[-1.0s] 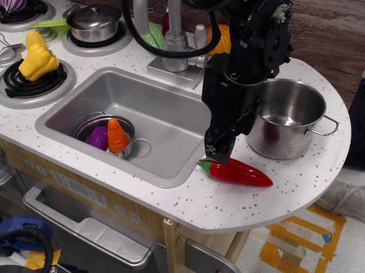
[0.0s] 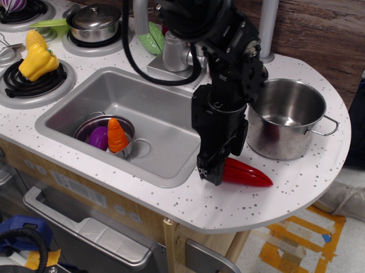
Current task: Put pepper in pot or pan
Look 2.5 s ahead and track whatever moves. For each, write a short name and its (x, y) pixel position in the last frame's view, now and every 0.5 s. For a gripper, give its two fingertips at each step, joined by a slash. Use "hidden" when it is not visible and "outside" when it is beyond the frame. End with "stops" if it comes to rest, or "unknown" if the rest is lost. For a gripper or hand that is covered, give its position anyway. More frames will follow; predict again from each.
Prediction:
red chili pepper: (237, 172) (237, 160) (237, 148) (255, 88) (278, 75) (273, 106)
black robot gripper: (215, 184)/(234, 156) (216, 172)/(232, 148) (218, 160)/(230, 140) (234, 97)/(247, 78) (257, 80)/(270, 64) (258, 87)/(277, 68)

